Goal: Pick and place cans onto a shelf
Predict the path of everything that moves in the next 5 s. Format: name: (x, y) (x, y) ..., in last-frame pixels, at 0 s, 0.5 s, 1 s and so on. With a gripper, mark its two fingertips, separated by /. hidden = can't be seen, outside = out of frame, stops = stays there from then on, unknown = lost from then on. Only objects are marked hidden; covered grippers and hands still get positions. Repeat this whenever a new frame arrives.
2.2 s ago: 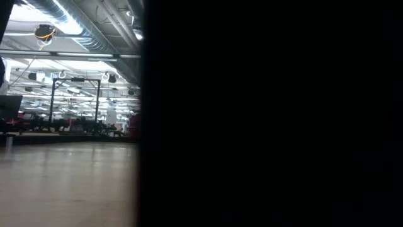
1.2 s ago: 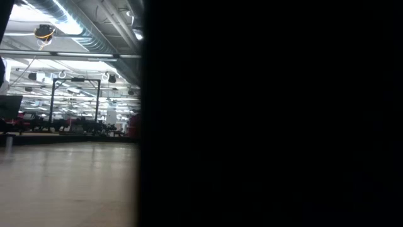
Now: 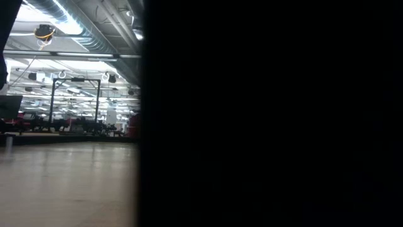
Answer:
robot's right gripper: (314, 52)/(319, 53) (312, 91)/(316, 91) (311, 107)/(314, 107) (314, 121)/(317, 120) (311, 118)/(314, 117) (315, 122)/(318, 121) (316, 121)/(319, 120) (317, 123)/(320, 122) (318, 128)/(321, 127) (321, 127)/(321, 127) (328, 99)/(328, 99)

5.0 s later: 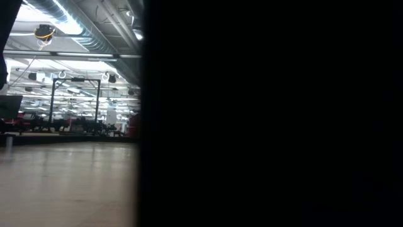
robot's right gripper: (328, 99)/(328, 99) (335, 49)/(335, 49) (384, 10)/(384, 10) outside outside outside outside outside outside outside outside

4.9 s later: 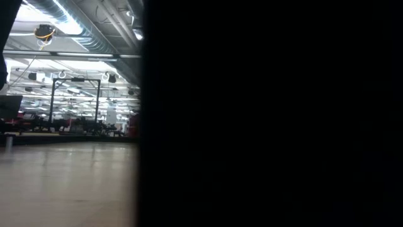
robot's left gripper: outside outside outside outside outside outside outside (83, 16)/(83, 16) (57, 37)/(57, 37) (39, 31)/(39, 31) (77, 67)/(77, 67)
robot's right gripper: outside outside outside outside (359, 11)/(359, 11) (359, 19)/(359, 19) (366, 10)/(366, 10) (372, 27)/(372, 28) (398, 51)/(398, 52) outside outside

